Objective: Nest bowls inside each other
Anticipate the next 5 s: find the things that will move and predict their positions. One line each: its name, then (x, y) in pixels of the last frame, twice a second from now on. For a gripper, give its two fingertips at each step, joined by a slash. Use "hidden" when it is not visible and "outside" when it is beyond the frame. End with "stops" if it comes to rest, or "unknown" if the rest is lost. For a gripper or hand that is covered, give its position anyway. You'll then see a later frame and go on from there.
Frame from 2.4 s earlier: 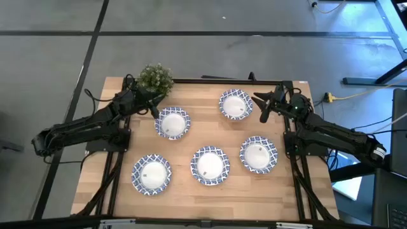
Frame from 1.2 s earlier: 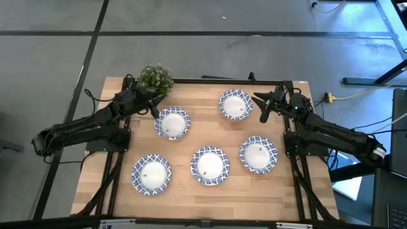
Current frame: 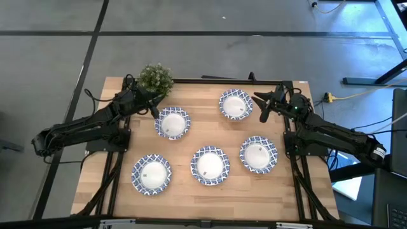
blue patterned paper bowl: (258, 155) (258, 155) (258, 155) (258, 155) (258, 155) (258, 155) (258, 155) (255, 154) (250, 153) (242, 149) (234, 145)
robot's right gripper: (252, 97)/(254, 93) (251, 105)/(252, 101) (266, 105)/(268, 100) (263, 119)/(268, 113) (257, 135)/(261, 130) (258, 141)/(261, 135) (257, 143)/(261, 137) (257, 142)/(258, 139) (254, 140)/(254, 139) (246, 134)/(246, 133) (240, 129)/(241, 128)

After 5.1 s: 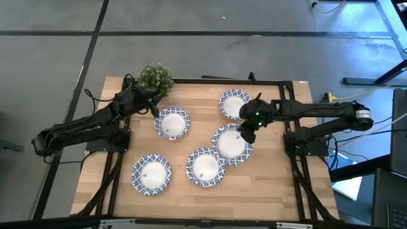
blue patterned paper bowl: (232, 144) (216, 155) (208, 162) (206, 165) stops
robot's right gripper: (237, 131)/(238, 130) (218, 144)/(218, 143) (207, 148)/(207, 147) (206, 149)/(206, 144) (213, 134)/(214, 128) (224, 128)/(226, 122) (231, 124)/(233, 119) (236, 118)/(238, 114) (236, 119)/(238, 114) (236, 116)/(240, 110) (236, 117)/(240, 110)

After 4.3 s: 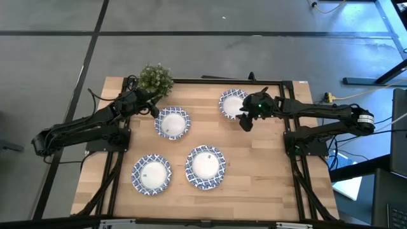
blue patterned paper bowl: (235, 105) (235, 105) (235, 105) (235, 105) (235, 105) (236, 104) (238, 103) (239, 102) (231, 102) (217, 116) (207, 141)
robot's right gripper: (236, 117)/(240, 110) (236, 117)/(241, 110) (236, 117)/(240, 110) (236, 120)/(240, 113) (234, 122)/(237, 114) (235, 119)/(238, 112) (236, 117)/(237, 114) (236, 116)/(237, 115) (229, 111)/(230, 110) (219, 129)/(220, 127) (216, 153)/(216, 151)

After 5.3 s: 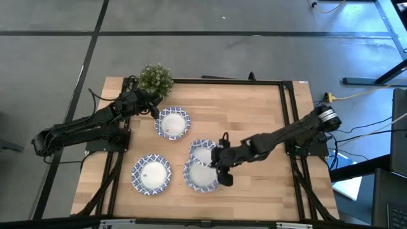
blue patterned paper bowl: (203, 172) (195, 187) (195, 187) (196, 185) (197, 184) (198, 182) (198, 182) (198, 182) (199, 181) (203, 174) (206, 160)
blue patterned paper bowl: (203, 174) (195, 189) (195, 189) (196, 187) (197, 185) (198, 183) (198, 183) (198, 183) (199, 182) (203, 175) (206, 161)
blue patterned paper bowl: (205, 153) (196, 157) (192, 174) (194, 176) (196, 177) (198, 179) (198, 181) (198, 181) (199, 180) (203, 174) (206, 160)
robot's left gripper: (159, 96)/(162, 98) (158, 99)/(161, 102) (158, 100)/(161, 102) (156, 103)/(159, 105) stops
robot's right gripper: (211, 167)/(211, 165) (202, 173)/(202, 170) (196, 189)/(197, 187) (199, 194)/(199, 191) (198, 196)/(198, 189) (199, 191)/(200, 185) (199, 182)/(200, 176) (199, 174)/(200, 169) (202, 174)/(203, 169) (205, 172)/(206, 166) (208, 156)/(210, 151)

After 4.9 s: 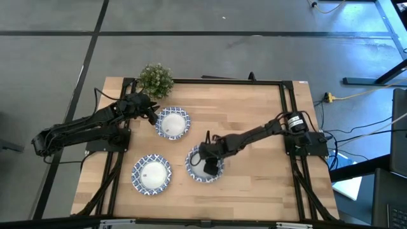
blue patterned paper bowl: (205, 163) (209, 148) stops
blue patterned paper bowl: (205, 164) (209, 148) stops
blue patterned paper bowl: (205, 163) (209, 147) stops
robot's left gripper: (157, 104)/(160, 106) (157, 104)/(160, 106) (157, 103)/(160, 106) (157, 103)/(160, 106) (157, 103)/(160, 106) (157, 103)/(160, 106) (159, 102)/(162, 105) (166, 101)/(168, 104) (167, 102)/(168, 105) (167, 102)/(168, 106) (166, 111)/(168, 115)
robot's right gripper: (207, 160)/(209, 155) (209, 142)/(211, 138) (202, 137)/(203, 132) (199, 129)/(200, 123) (194, 125)/(196, 115) (190, 115)/(192, 107) (182, 120)/(183, 112) (199, 116)/(201, 107) (227, 117)/(229, 109) (238, 117)/(241, 111) (238, 117)/(241, 111)

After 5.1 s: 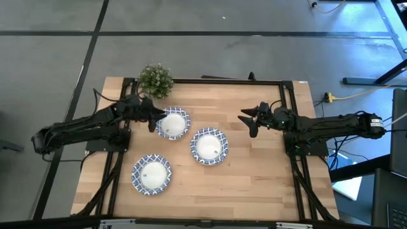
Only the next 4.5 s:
robot's left gripper: (165, 112)/(166, 116) (161, 115)/(163, 117) (160, 115)/(162, 117) (161, 112)/(163, 113) (163, 116)/(165, 118) (162, 115)/(166, 118) (160, 109)/(165, 112) (155, 115)/(160, 118) (154, 119)/(160, 122) (156, 121)/(160, 123)

